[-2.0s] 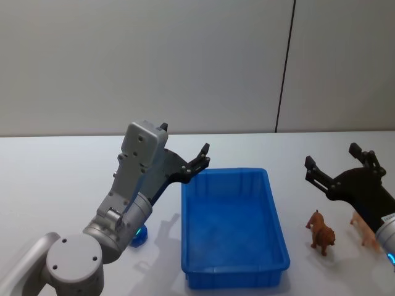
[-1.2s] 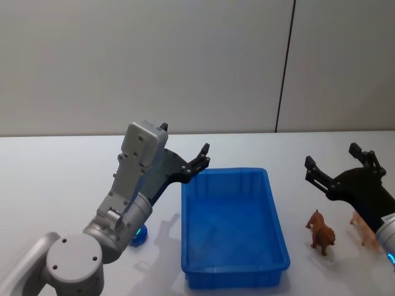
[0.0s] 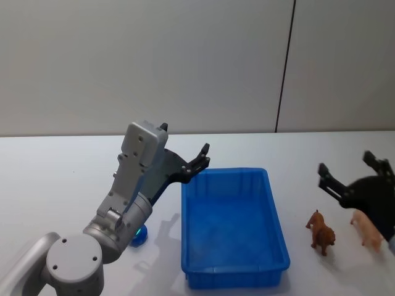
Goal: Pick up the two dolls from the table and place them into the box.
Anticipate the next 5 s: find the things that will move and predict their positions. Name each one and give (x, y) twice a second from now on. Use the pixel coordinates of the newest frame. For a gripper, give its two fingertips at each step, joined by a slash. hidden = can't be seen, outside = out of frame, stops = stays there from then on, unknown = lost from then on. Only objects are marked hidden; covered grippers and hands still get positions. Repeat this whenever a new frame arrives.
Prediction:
pink toy pig: (367, 229) (367, 229) (367, 229) (366, 228) (365, 224) (362, 219) (357, 212) (354, 187) (346, 156) (311, 160) (275, 164)
robot's right gripper: (322, 169)/(364, 157) (365, 198)/outside (376, 212)/outside (361, 221)/outside (345, 228)/(382, 223) (345, 229)/(368, 226) (350, 226)/(362, 225) (351, 203)/(363, 201) (339, 170)/(352, 166) (306, 156)/(318, 150) (266, 167)/(277, 160)

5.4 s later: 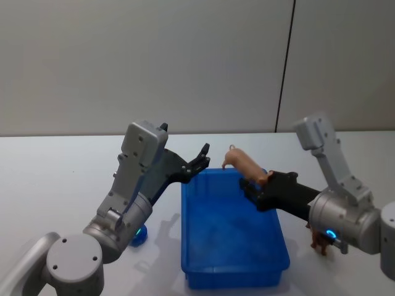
pink toy pig: (246, 166) (235, 213) (238, 208) stops
robot's right gripper: (243, 184)/(253, 178) (226, 198)/(248, 183) (232, 188)/(263, 169) (279, 170)/(313, 156) (319, 198)/(356, 186) (332, 225)/(371, 212) (331, 250)/(368, 238) (318, 256)/(354, 243) (304, 252)/(338, 238) (299, 249)/(326, 238) (304, 245)/(317, 240)

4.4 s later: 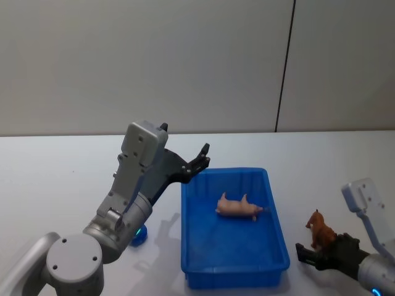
brown toy lion: (322, 232) (317, 231) (310, 220) (298, 194) (287, 168) (266, 181) (243, 203) (219, 226) (215, 230) stops
robot's right gripper: (299, 249)/(329, 237) (303, 246)/(318, 239) (309, 234)/(318, 230) (308, 202)/(318, 197) (284, 180)/(294, 174) (255, 189)/(263, 182) (230, 207)/(247, 193) (221, 215)/(247, 193) (241, 192)/(269, 171) (289, 168)/(321, 153) (339, 156)/(372, 148)

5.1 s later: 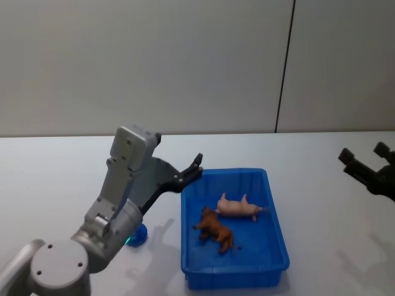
round blue toy: (136, 234) (136, 234) (136, 234) (136, 234) (136, 234) (136, 234) (136, 234) (134, 233) (131, 232) (128, 231) (132, 203)
robot's left gripper: (158, 136)/(197, 156) (131, 172)/(170, 189) (115, 198)/(152, 215) (122, 209)/(157, 225) (120, 214)/(155, 229) (122, 217)/(156, 231) (118, 217)/(151, 230) (115, 217)/(148, 230) (119, 218)/(144, 228) (121, 218)/(141, 226) (128, 190)/(145, 197)
robot's right gripper: (345, 155)/(378, 148) (359, 153)/(393, 148) (363, 152)/outside stops

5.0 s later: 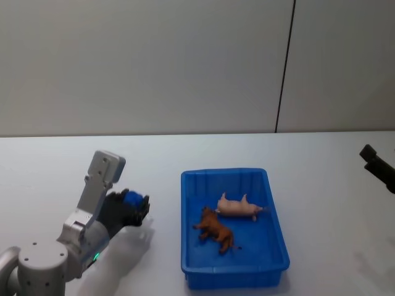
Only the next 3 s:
round blue toy: (132, 203) (154, 168) (181, 172) (203, 182) (204, 211) (201, 234) (201, 234)
robot's left gripper: (128, 190)/(145, 197) (153, 154)/(167, 160) (190, 150)/(200, 156) (212, 170)/(219, 176) (212, 171)/(232, 188) (202, 160)/(231, 183) (174, 138)/(207, 158)

